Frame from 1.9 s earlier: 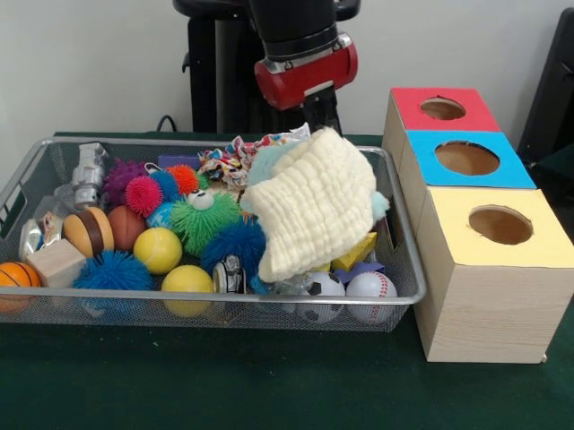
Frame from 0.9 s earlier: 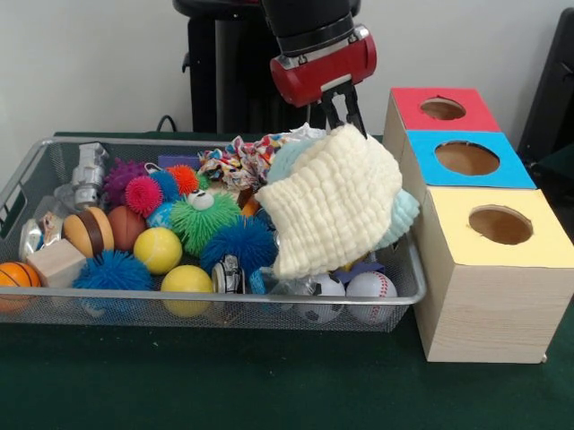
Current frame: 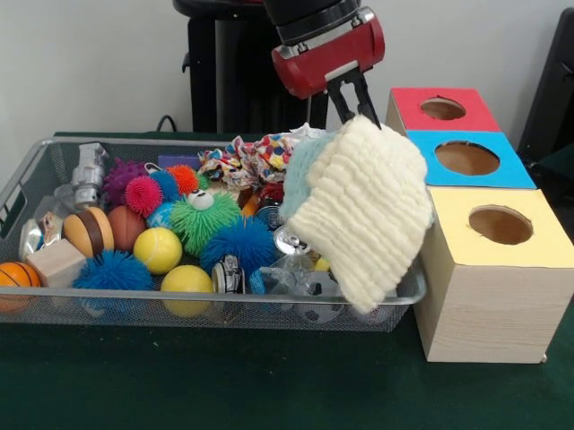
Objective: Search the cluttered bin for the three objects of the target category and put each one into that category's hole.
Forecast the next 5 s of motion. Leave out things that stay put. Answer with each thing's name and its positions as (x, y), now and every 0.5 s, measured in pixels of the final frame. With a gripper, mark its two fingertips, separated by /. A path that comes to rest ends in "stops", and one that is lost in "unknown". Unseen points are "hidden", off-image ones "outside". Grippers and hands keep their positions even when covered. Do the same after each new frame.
cream cloth: (364, 210) (347, 200) (308, 197) (277, 198) (240, 193) (172, 181) (116, 171) (84, 162) (84, 157) (118, 165) (198, 189)
light blue cloth: (345, 186) (334, 179) (290, 173) (241, 177) (182, 183) (111, 165) (59, 148) (30, 137) (37, 130) (83, 136) (161, 162)
crumpled patterned wrapper: (258, 161) (258, 161) (252, 161) hidden (237, 164) stops
crushed clear plastic bottle: (283, 281) (282, 281) (282, 281) (279, 281) (272, 280) (257, 279) stops
gripper: (364, 140)/(364, 140) (350, 132)/(350, 132) (303, 133)/(303, 133) (249, 140)/(249, 140) (197, 136)/(197, 136) (130, 117)/(130, 117) (68, 96)/(68, 96) (35, 85)/(35, 85) (36, 76)/(36, 76) (86, 89)/(86, 89) (168, 116)/(168, 116)

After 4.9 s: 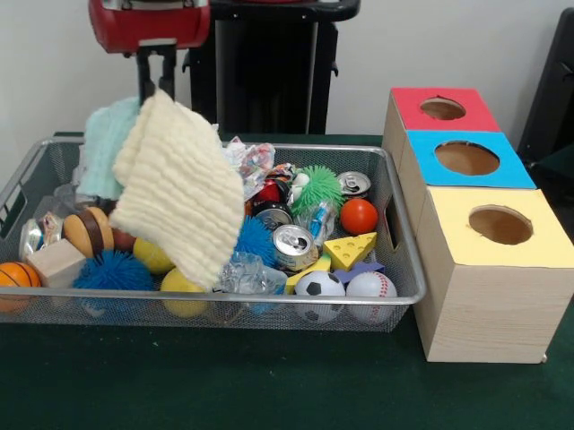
cream cloth: (179, 185) (272, 201) (370, 218) (395, 233) (358, 269) stops
light blue cloth: (143, 159) (233, 174) (318, 199) (350, 213) (318, 243) stops
crushed clear plastic bottle: (249, 279) (265, 279) (287, 279) (286, 279) (260, 281) stops
gripper: (152, 113)/(152, 113) (248, 124)/(248, 124) (331, 145)/(331, 145) (379, 157)/(377, 158) (388, 148)/(363, 159) (317, 134)/(290, 143) (213, 128)/(180, 134) (112, 123)/(74, 126) (106, 143)/(69, 147) (113, 168)/(77, 173) (114, 190)/(80, 196)

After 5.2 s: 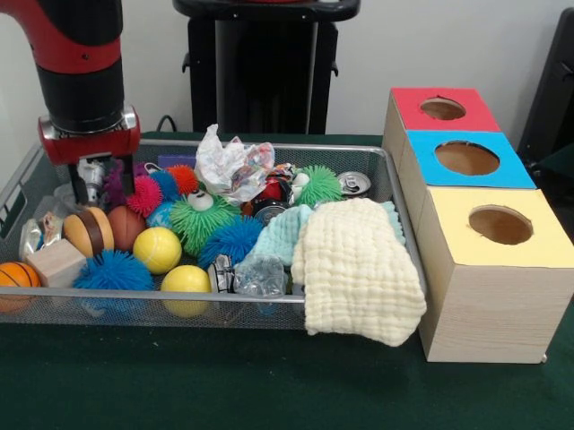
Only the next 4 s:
brown toy football: (126, 229) (126, 229) (124, 231) (122, 232) (121, 232) (120, 232) (126, 226) (142, 213) (151, 207)
toy hamburger: (89, 233) (87, 233) (84, 234) (83, 235) (83, 236) (83, 236) (90, 231) (94, 226) (102, 228)
green spiky ball with eyes: (205, 221) (205, 221) (205, 221) (205, 221) (205, 221) (205, 221) (206, 221) (213, 223) (216, 225)
pink, blue and orange spiky toy: (161, 188) (161, 188) (161, 188) (162, 187) (162, 186) (162, 186) (165, 184) (180, 176) (187, 173)
gripper: (117, 197)/(84, 204) (117, 212)/(85, 220) (116, 234)/(83, 243) (121, 260)/(89, 269) (122, 265)/(90, 274) (121, 265)/(91, 274) (127, 257)/(97, 268) (162, 231)/(134, 242) (177, 224)/(150, 236)

